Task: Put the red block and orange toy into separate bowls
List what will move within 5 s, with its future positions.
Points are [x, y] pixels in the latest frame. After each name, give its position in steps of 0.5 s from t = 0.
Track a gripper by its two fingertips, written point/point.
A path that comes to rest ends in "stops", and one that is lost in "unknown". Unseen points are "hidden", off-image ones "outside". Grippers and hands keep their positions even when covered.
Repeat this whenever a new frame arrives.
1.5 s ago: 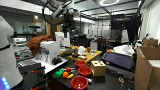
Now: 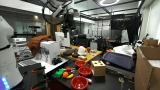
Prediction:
gripper: [72, 36]/[66, 38] [72, 36]/[66, 38] [73, 36]/[67, 38] [76, 37]/[69, 38] [78, 43]/[72, 42] [76, 48]/[71, 46] [74, 49]/[69, 47] [72, 53]/[67, 51] [70, 59]/[65, 56] [70, 63]/[66, 60] [71, 66]/[68, 64]

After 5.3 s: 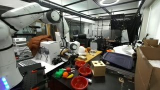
red block: [68, 70] [68, 70] [68, 70] [68, 70] [68, 70] [68, 70] [69, 69] [70, 69] [71, 68] [72, 66] [76, 63]
gripper: [72, 68]/[69, 65] [70, 68]/[68, 65] [70, 70]/[68, 67] [71, 69]/[68, 66] [71, 69]/[68, 66] [69, 70]/[66, 67] [68, 71]/[66, 68] [68, 71]/[67, 69] [70, 69]/[69, 67] [71, 66]/[70, 64] [76, 64]/[74, 62]

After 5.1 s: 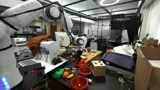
red block: [77, 63] [82, 62] [84, 65] [84, 68] [84, 70] [84, 71] stops
gripper: [77, 64]/[75, 62] [82, 62]/[80, 61] [84, 65]/[82, 64] [86, 69]/[84, 67] [84, 71]/[82, 69] [85, 71]/[82, 69] [86, 67]/[83, 64] [84, 64]/[80, 62] [78, 63]/[73, 61] [73, 65]/[68, 62] [68, 68]/[63, 65]

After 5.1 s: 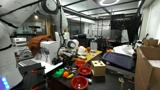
orange toy ball: [66, 74] [66, 74] [66, 74] [66, 74] [66, 74] [67, 74] [67, 73] [68, 73] [69, 70] [70, 67] [73, 69]
gripper: [68, 69]/[63, 65] [67, 70]/[63, 66] [65, 73]/[61, 69] [66, 74]/[63, 71] [68, 75]/[65, 72] [69, 75]/[66, 71] [68, 74]/[66, 71] [68, 73]/[67, 72] [69, 70]/[68, 69] [71, 66]/[70, 65] [73, 69]/[72, 68]

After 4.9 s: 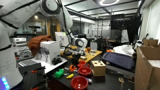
orange toy ball: [72, 68] [75, 72] [76, 77] [78, 78] [80, 78] [80, 79] [80, 82] [80, 85] stops
gripper: [73, 68]/[72, 67] [75, 72]/[74, 72] [77, 77]/[76, 77] [78, 78]/[78, 77] [80, 77]/[79, 77] [81, 76]/[80, 76] [84, 73]/[81, 72] [85, 71]/[81, 70] [85, 64]/[81, 62] [84, 60]/[80, 57] [83, 55]/[79, 52]

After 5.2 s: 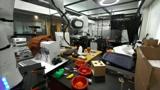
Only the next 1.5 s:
gripper: [83, 52]/[78, 50] [80, 46]/[75, 44] [76, 39]/[72, 38] [76, 37]/[71, 36]

